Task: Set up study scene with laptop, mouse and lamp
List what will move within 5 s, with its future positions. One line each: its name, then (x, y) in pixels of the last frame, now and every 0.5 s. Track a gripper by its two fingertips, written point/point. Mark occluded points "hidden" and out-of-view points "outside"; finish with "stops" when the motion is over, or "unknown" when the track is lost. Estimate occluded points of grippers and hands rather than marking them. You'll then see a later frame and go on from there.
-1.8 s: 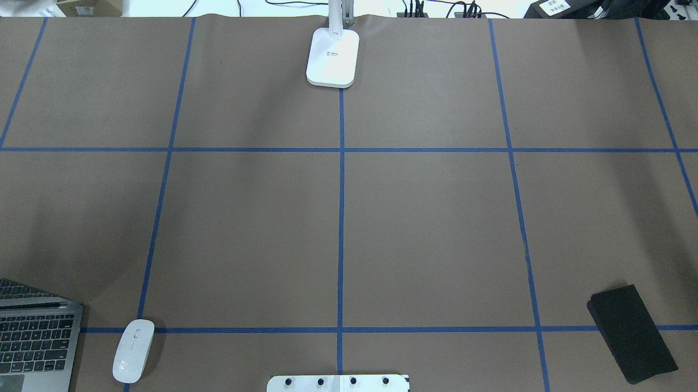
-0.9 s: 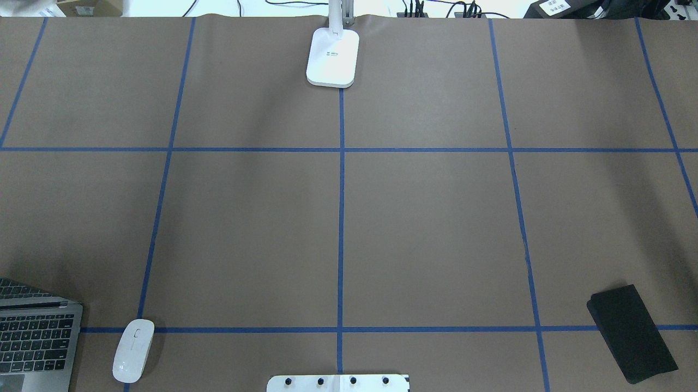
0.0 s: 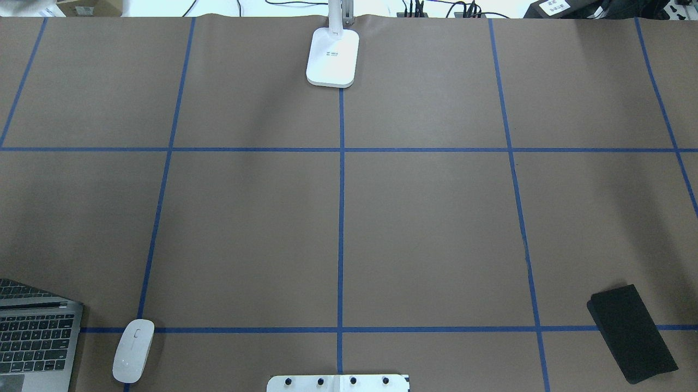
grey open laptop: (20, 342) (20, 342) (20, 342) (20, 342) (20, 342) (20, 341) (22, 342) (29, 343) (39, 319) (78, 251) (116, 171)
robot's left gripper: outside outside outside outside outside outside outside outside outside (21, 184)/(23, 181) (60, 98)/(61, 94)

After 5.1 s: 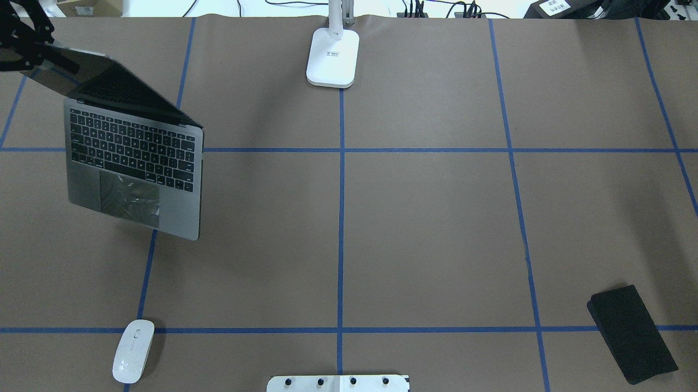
grey open laptop: (126, 146) (184, 110) (250, 114) (300, 127) (314, 126) (317, 116) stops
robot's left gripper: (77, 71)/(78, 68) (172, 41)/(173, 38) (258, 59)/(259, 55) (317, 75)/(317, 72) (329, 76)/(329, 73) (329, 63)/(329, 60) (334, 76)/(335, 73) (333, 82)/(335, 75) (293, 87)/(299, 49) (222, 89)/(235, 41) (113, 97)/(147, 64)

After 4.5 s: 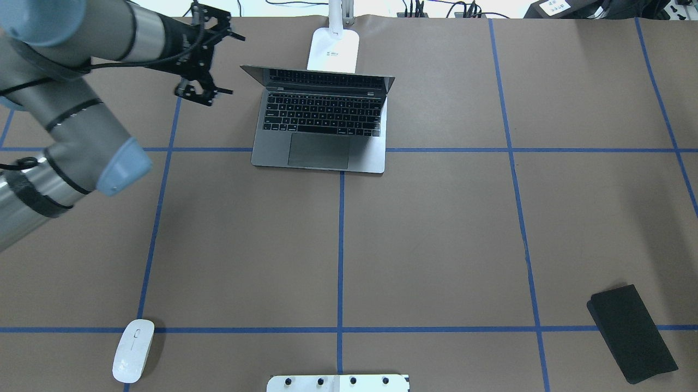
black mouse pad: (633, 334) (633, 334) (633, 334) (633, 334) (633, 334) (633, 334) (633, 334) (631, 336) (622, 322) (606, 282) (579, 224)
robot's left gripper: (227, 89)/(239, 41) (118, 97)/(151, 63) (53, 96)/(94, 77) (45, 97)/(85, 83) (34, 104)/(74, 92) (31, 103)/(72, 90) (27, 103)/(67, 92) (23, 103)/(64, 92) (23, 103)/(64, 92) (19, 102)/(59, 92) (8, 96)/(47, 86)
robot's right gripper: outside outside outside (680, 270)/outside (641, 298)/(667, 298) (633, 314)/(662, 309) (625, 312)/(655, 307) (622, 312)/(648, 308) (632, 313)/(636, 313) (622, 282)/(623, 282) (594, 203)/(595, 203)

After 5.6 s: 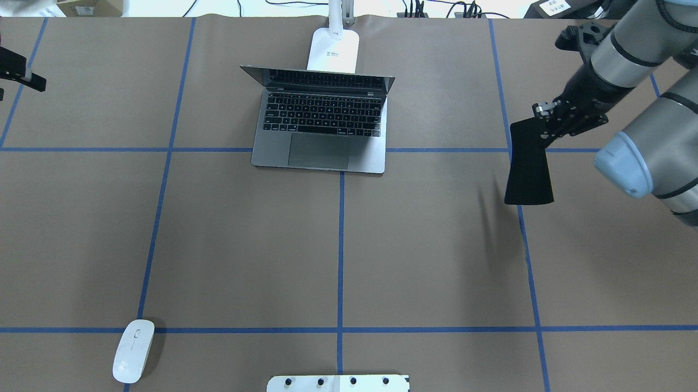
black mouse pad: (529, 163) (486, 140) (453, 143) (440, 145) (430, 165) stops
robot's left gripper: (4, 95)/(42, 86) (1, 96)/(40, 88) outside/(38, 89) outside/(38, 89) outside/(38, 89) outside/(31, 97) outside/(35, 154) (50, 209)/(94, 207) (109, 274)/(152, 275) (114, 313)/(155, 318) (116, 335)/(157, 340)
robot's right gripper: (540, 144)/(541, 144) (501, 117)/(501, 117) (463, 117)/(464, 117) (451, 115)/(452, 115) (436, 113)/(464, 113) (442, 121)/(489, 120) (528, 137)/(573, 125) (632, 156)/(675, 138) (684, 169)/outside outside outside

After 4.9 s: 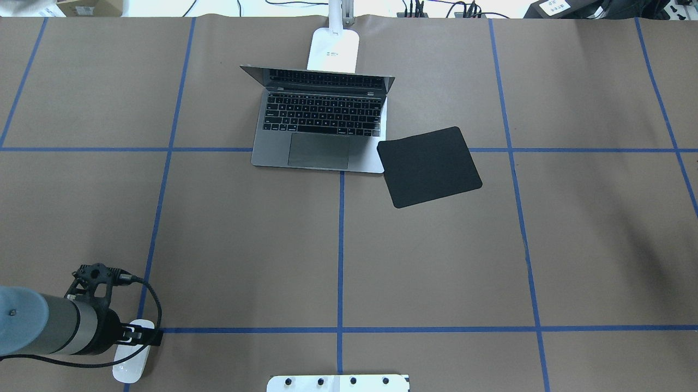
white computer mouse: (133, 351) (133, 351) (135, 350) (146, 341) (192, 302) (267, 258) (332, 226) (381, 203) (422, 183) hidden hidden
robot's left gripper: (118, 331)/(160, 336) (112, 345)/(154, 352) (125, 355)/(154, 359) (132, 351)/(159, 355) (176, 309)/(203, 311) (259, 263)/(288, 262) (325, 232)/(354, 230) (382, 203)/(410, 197) (406, 185)/(432, 178) (414, 186)/(440, 179) (416, 181)/(457, 171)

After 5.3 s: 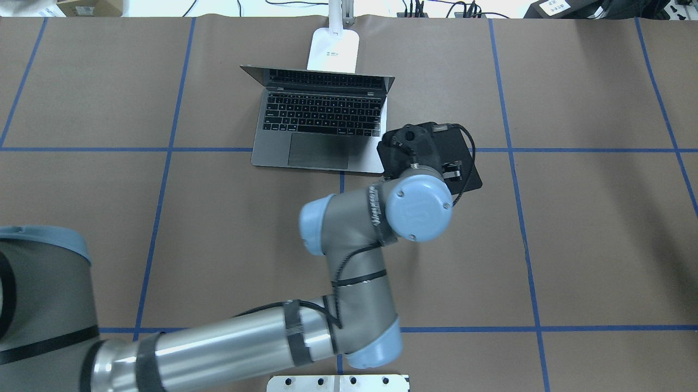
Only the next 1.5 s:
robot's left gripper: (396, 175)/(440, 167) (293, 158)/(338, 156) (171, 134)/(216, 137) (31, 114)/(78, 120)

